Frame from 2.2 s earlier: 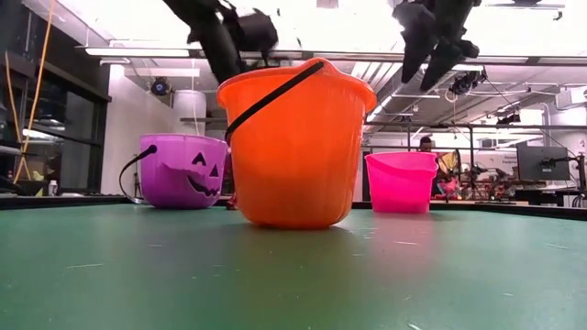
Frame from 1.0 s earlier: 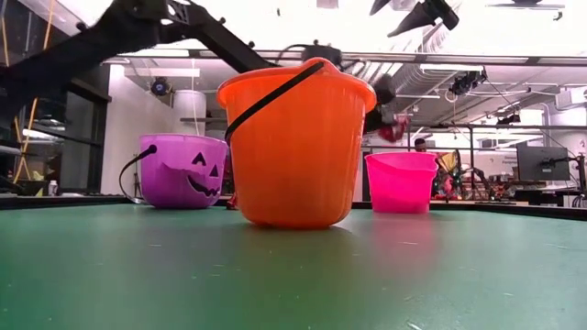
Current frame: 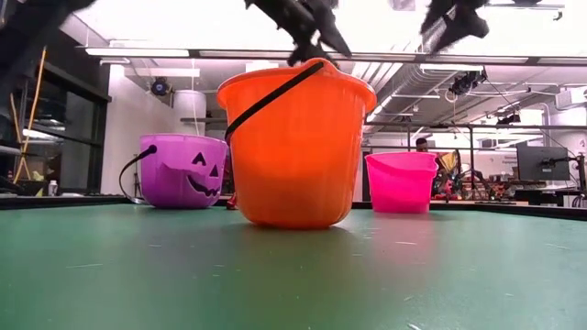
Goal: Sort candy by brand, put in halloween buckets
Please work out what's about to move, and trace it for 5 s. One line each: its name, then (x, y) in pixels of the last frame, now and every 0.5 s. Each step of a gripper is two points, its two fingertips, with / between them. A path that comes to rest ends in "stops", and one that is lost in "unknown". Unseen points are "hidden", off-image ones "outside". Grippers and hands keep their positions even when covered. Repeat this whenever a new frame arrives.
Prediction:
red Skittles packet: hidden hidden hidden hidden hidden hidden (387, 103) (391, 118) (392, 131) (394, 138) hidden
robot's left gripper: (339, 66)/(349, 54) (290, 26)/(297, 6) outside outside outside outside outside outside outside outside outside
robot's right gripper: (417, 38)/(428, 57) outside outside outside outside outside (409, 99)/(409, 99) (400, 111)/(400, 111) (401, 125)/(401, 125) (402, 128)/(402, 128) (394, 130)/(411, 131)

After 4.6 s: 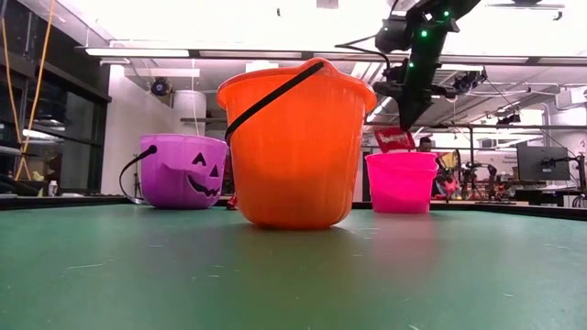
robot's left gripper: outside outside (275, 48)/(282, 33) (271, 146)/(282, 141) (251, 185)/(255, 187) (248, 192)/(251, 195) (247, 184)/(249, 185) (245, 196)/(247, 197) (245, 197)/(245, 197) (309, 115)/(309, 115) (385, 105)/(385, 105)
robot's right gripper: (402, 129)/(404, 129) (391, 128)/(410, 130) (390, 98)/(410, 105) (377, 89)/(394, 98) (365, 80)/(384, 92) (355, 97)/(375, 108) (354, 96)/(374, 107) (354, 96)/(374, 107) (355, 96)/(374, 107) (357, 47)/(374, 62) (368, 22)/(383, 41)

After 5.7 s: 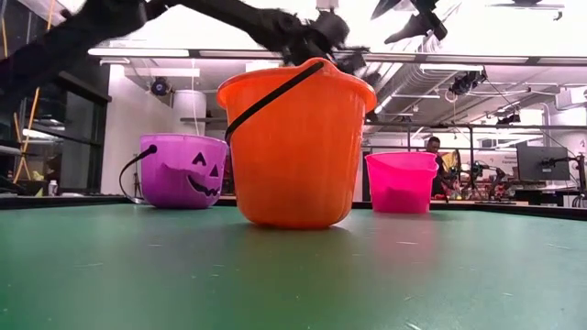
robot's left gripper: (366, 120)/(378, 117) (316, 76)/(325, 63) (267, 42)/(275, 18) outside outside outside outside outside outside (261, 29)/(269, 6) (297, 140)/(310, 131)
robot's right gripper: (367, 23)/(383, 42) (411, 54)/(421, 73) (514, 69)/(514, 107) outside outside outside (490, 72)/(491, 73) (316, 44)/(319, 47) (302, 28)/(321, 55) (365, 21)/(388, 37) (366, 44)/(389, 53)

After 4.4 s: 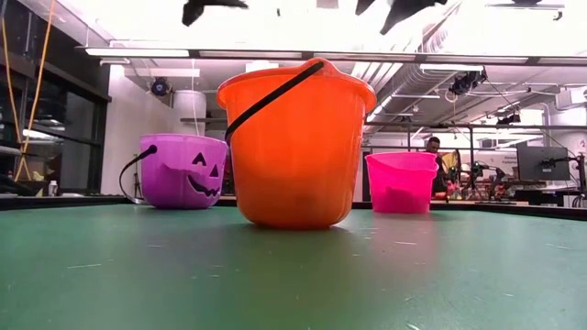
robot's left gripper: (247, 4)/outside (294, 122)/(308, 112) (289, 183)/(303, 178) (288, 205)/(301, 201) (293, 198)/(293, 198) (292, 116)/(292, 116) (292, 177)/(299, 173) (292, 206)/(306, 206) (288, 193)/(289, 193) (283, 62)/(283, 61) (270, 32)/(270, 30)
robot's right gripper: (357, 18)/(380, 36) (368, 40)/(390, 51) (359, 50)/(381, 60) (351, 51)/(377, 63) (351, 51)/(377, 63) (353, 54)/(377, 64) (354, 56)/(378, 67) (354, 56)/(378, 67) (355, 56)/(379, 66) (363, 62)/(388, 69) (369, 64)/(394, 73)

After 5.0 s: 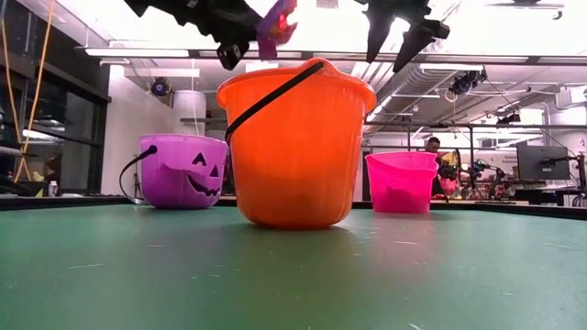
red candy packet: hidden hidden hidden hidden hidden (216, 11) (307, 68) (375, 108) hidden hidden hidden
robot's left gripper: (270, 32)/(270, 30) (257, 37)/(258, 2) outside outside outside (188, 6)/(188, 6) (305, 65)/(305, 65) (381, 111)/(382, 111) (388, 131)/(397, 126) (354, 110)/(364, 98) (320, 62)/(332, 42)
robot's right gripper: (369, 64)/(394, 73) (373, 65)/(389, 72) (368, 51)/(380, 61) (359, 46)/(373, 58) (359, 46)/(373, 58) (369, 54)/(379, 60) (362, 47)/(384, 55) (361, 41)/(385, 51) (361, 42)/(385, 52) (372, 52)/(394, 59) (396, 52)/(407, 58)

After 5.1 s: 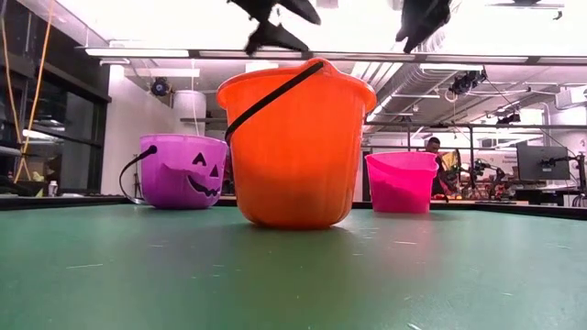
purple jack-o'-lantern bucket: (182, 171) (182, 171) (182, 171) (182, 171) (182, 171) (182, 171) (182, 171) (182, 171) (186, 171) (199, 168) (194, 171)
robot's left gripper: (310, 50)/(322, 28) (164, 22)/outside outside outside outside outside (191, 111)/(193, 112) (232, 103)/(242, 96) (276, 163)/(288, 156) (293, 155)/(304, 149) (293, 161)/(304, 156)
robot's right gripper: (397, 44)/(406, 54) outside/(393, 12) (348, 7)/(369, 41) (349, 48)/(363, 75) (401, 60)/(399, 80) (433, 19)/(433, 34) (422, 6)/(432, 20) (402, 30)/(424, 42) (396, 46)/(419, 56) (394, 45)/(418, 56) (387, 41)/(410, 54)

